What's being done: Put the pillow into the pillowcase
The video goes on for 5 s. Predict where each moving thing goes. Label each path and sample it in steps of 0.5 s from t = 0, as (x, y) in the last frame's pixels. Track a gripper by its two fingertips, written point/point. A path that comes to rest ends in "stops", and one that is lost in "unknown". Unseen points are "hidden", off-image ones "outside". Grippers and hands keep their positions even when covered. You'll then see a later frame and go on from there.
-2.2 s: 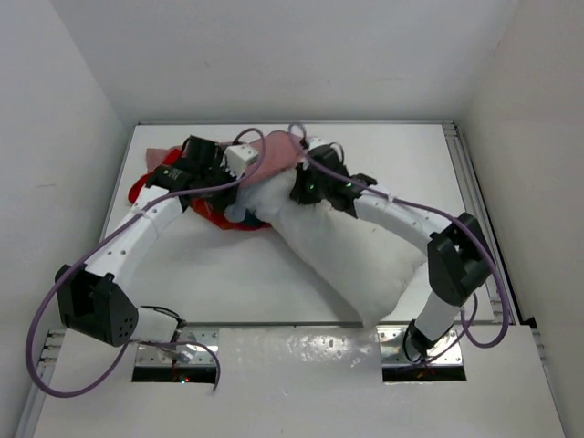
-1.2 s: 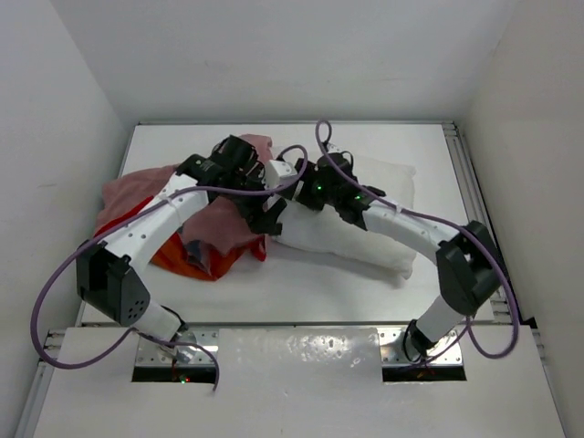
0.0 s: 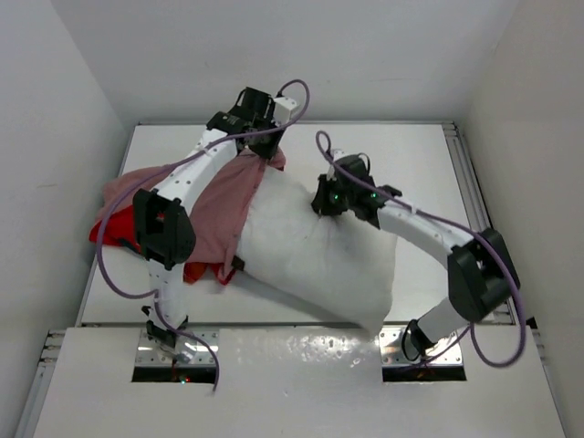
white pillow: (314, 244) (302, 275) (297, 270) (319, 234) (338, 229) (347, 239) (345, 240) (342, 237) (352, 207) (350, 206) (337, 233)
red and pink printed pillowcase: (190, 214) (206, 194) (213, 185) (258, 151) (282, 150) (288, 162) (292, 157) (283, 156) (251, 171) (215, 212) (205, 229)
robot's left gripper: (276, 152)/(276, 152) (294, 165)/(294, 165) (297, 162)/(297, 162) (314, 145)/(314, 146) (316, 169)/(326, 194) (251, 160)/(270, 179) (246, 196)/(264, 216) (276, 198)/(276, 198) (314, 186)/(314, 186) (295, 186)/(303, 207) (280, 152)/(300, 170)
robot's right gripper: (311, 207)/(311, 207) (301, 194)/(325, 195) (283, 208)/(283, 208) (303, 133)/(303, 133) (318, 153)/(327, 166) (369, 171)/(371, 172) (322, 205)/(352, 197) (319, 206)/(319, 206) (330, 147)/(330, 147) (309, 200)/(326, 210) (325, 151)/(352, 159)

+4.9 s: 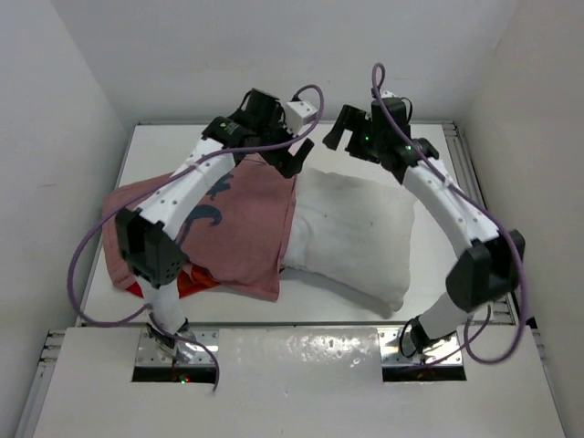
white pillow: (338, 232) (334, 237) (324, 246) (329, 225) (330, 236) (329, 238) (322, 244) (315, 242) (322, 245) (333, 241) (334, 241)
red and pink printed pillowcase: (206, 228) (201, 232) (202, 227) (226, 202) (222, 206) (217, 203) (216, 203) (212, 203) (214, 202) (219, 200) (219, 199)
robot's left gripper: (278, 148)/(299, 169) (294, 176)/(294, 177) (300, 158)/(300, 158) (327, 169)/(327, 169) (293, 131)/(311, 157) (287, 198)/(298, 222) (282, 210)/(283, 210) (322, 177)/(322, 177) (282, 164)/(293, 188) (249, 235)/(250, 257) (248, 269)/(242, 293)
robot's right gripper: (326, 141)/(354, 150) (312, 193)/(325, 197) (300, 193)/(300, 193) (304, 170)/(304, 170) (331, 152)/(357, 164) (328, 207)/(359, 206) (325, 217)/(325, 217) (313, 193)/(313, 193) (328, 192)/(355, 199) (349, 165)/(370, 171) (340, 188)/(359, 195)

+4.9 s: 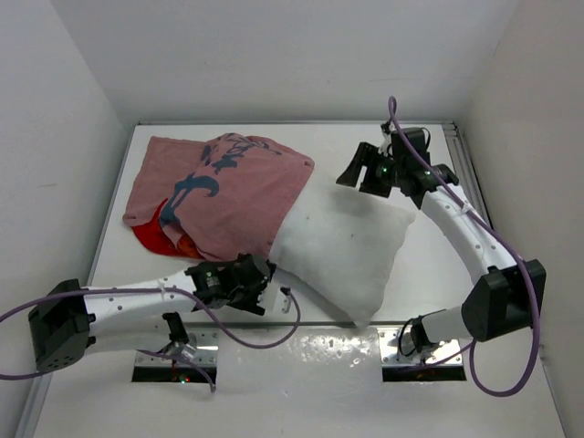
white pillow: (334, 241) (334, 241) (345, 224) (345, 210) (341, 199) (331, 203) (336, 207) (321, 218) (338, 249) (350, 271) (332, 271)
red and pink printed pillowcase: (219, 199) (219, 199) (216, 188) (213, 187) (211, 190) (203, 190) (221, 209) (210, 234) (213, 257) (215, 273) (212, 243)
robot's left gripper: (252, 263)/(245, 288) (252, 260)/(250, 276) (269, 229)/(269, 229) (288, 173)/(288, 173) (306, 167)/(306, 167) (299, 148)/(299, 148) (325, 151)/(325, 151) (295, 160)/(306, 201) (278, 172)/(298, 199) (260, 228)/(265, 241) (276, 159)/(276, 159)
robot's right gripper: (340, 180)/(359, 187) (339, 187)/(357, 194) (337, 187)/(362, 190) (335, 183)/(361, 177) (342, 181)/(343, 181) (302, 166)/(302, 166) (301, 174)/(301, 174) (302, 197)/(327, 191) (326, 191)/(356, 187) (327, 225)/(344, 223) (324, 210)/(324, 210)

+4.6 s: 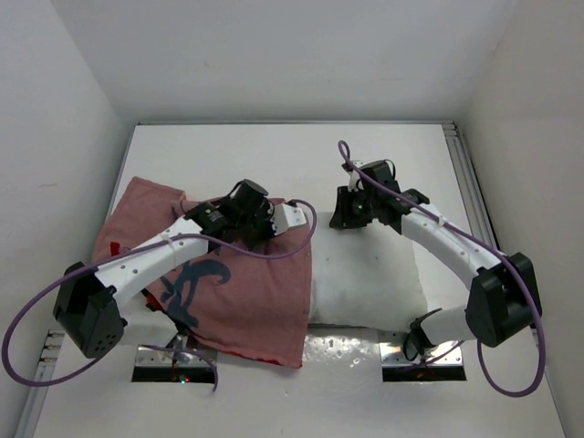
white pillow: (350, 270) (327, 271) (303, 272) (299, 272) (297, 264) (292, 244) (309, 215) (323, 223) (341, 239) (340, 239) (334, 240)
red and pink printed pillowcase: (215, 272) (211, 236) (207, 199) (205, 195) (203, 192) (201, 183) (245, 161) (262, 156) (277, 159) (281, 159) (283, 159)
robot's left gripper: (267, 234)/(267, 234) (278, 147)/(278, 148) (279, 166)/(286, 189) (278, 198)/(282, 221) (268, 195)/(268, 195) (292, 170)/(292, 170) (324, 129)/(324, 129) (329, 139)/(329, 140) (309, 186)/(309, 186) (333, 193)/(333, 193) (346, 204)/(346, 204)
robot's right gripper: (332, 224)/(337, 223) (318, 215)/(318, 215) (307, 215)/(332, 215) (314, 214)/(340, 215) (294, 239)/(318, 235) (280, 196)/(280, 196) (307, 124)/(307, 124) (307, 117)/(321, 126) (348, 175)/(373, 186) (380, 224)/(403, 245) (367, 247)/(377, 267)

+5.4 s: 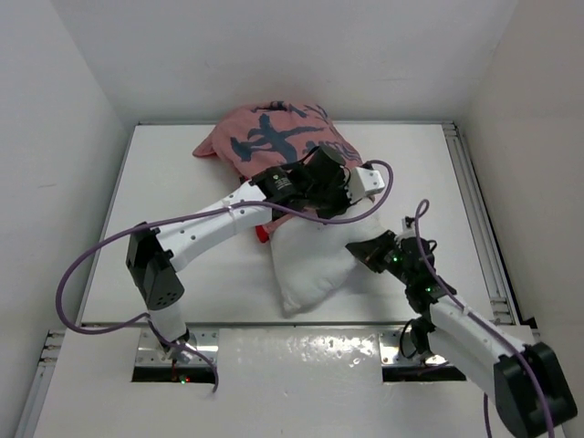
white pillow: (321, 241) (330, 182) (342, 150) (349, 147) (353, 144) (350, 146) (354, 167) (353, 183) (356, 182) (366, 174) (373, 169)
red and pink printed pillowcase: (277, 159) (279, 168) (288, 182) (276, 181) (264, 182) (255, 190) (254, 194) (254, 197) (260, 189) (277, 173) (288, 160)
robot's left gripper: (344, 210)/(344, 211) (365, 132)/(365, 132) (343, 92)/(343, 92) (320, 92)/(320, 92) (299, 55)/(299, 55) (290, 54)/(290, 54) (296, 74)/(296, 74) (307, 90)/(307, 91) (295, 87)/(295, 87) (274, 77)/(303, 108) (266, 175)/(277, 213)
robot's right gripper: (348, 245)/(348, 245) (355, 120)/(355, 120) (327, 89)/(327, 89) (310, 105)/(340, 106) (367, 94)/(398, 99) (338, 89)/(372, 78) (354, 89)/(390, 69) (292, 113)/(315, 93) (316, 87)/(316, 87) (334, 71)/(334, 71) (335, 54)/(335, 54)

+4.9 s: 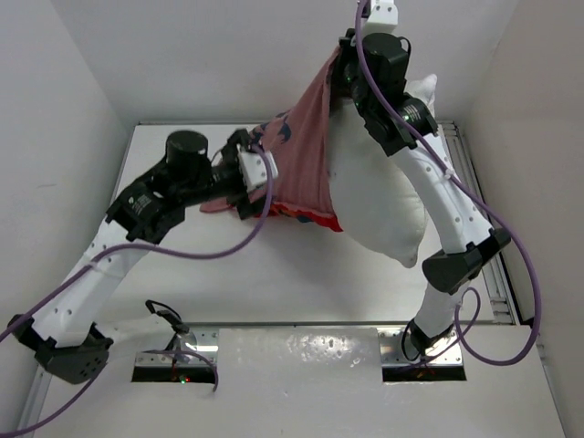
white pillow: (374, 168) (371, 174) (378, 172) (383, 170) (383, 141) (341, 115) (330, 94) (319, 92) (336, 98) (409, 170) (362, 204)
red and pink printed pillowcase: (290, 161) (280, 159) (279, 159) (283, 160) (297, 149) (284, 131) (288, 158) (288, 190) (303, 159) (345, 170) (313, 163)
robot's left gripper: (262, 156)/(275, 195) (304, 200)/(310, 227) (320, 200)/(324, 217) (328, 211)/(329, 215) (306, 126)/(306, 126) (206, 42)/(206, 42) outside (204, 83)/(204, 83) (162, 1)/(162, 1) (145, 27)/(145, 27) (252, 106)/(270, 127)
robot's right gripper: (337, 53)/(337, 53) (332, 64)/(332, 64) (338, 67)/(338, 67) (340, 70)/(340, 70) (409, 75)/(409, 75) (395, 84)/(395, 84) (457, 57)/(457, 57) (364, 130)/(364, 130) (445, 29)/(445, 29) (403, 61)/(403, 61) (333, 86)/(333, 86)

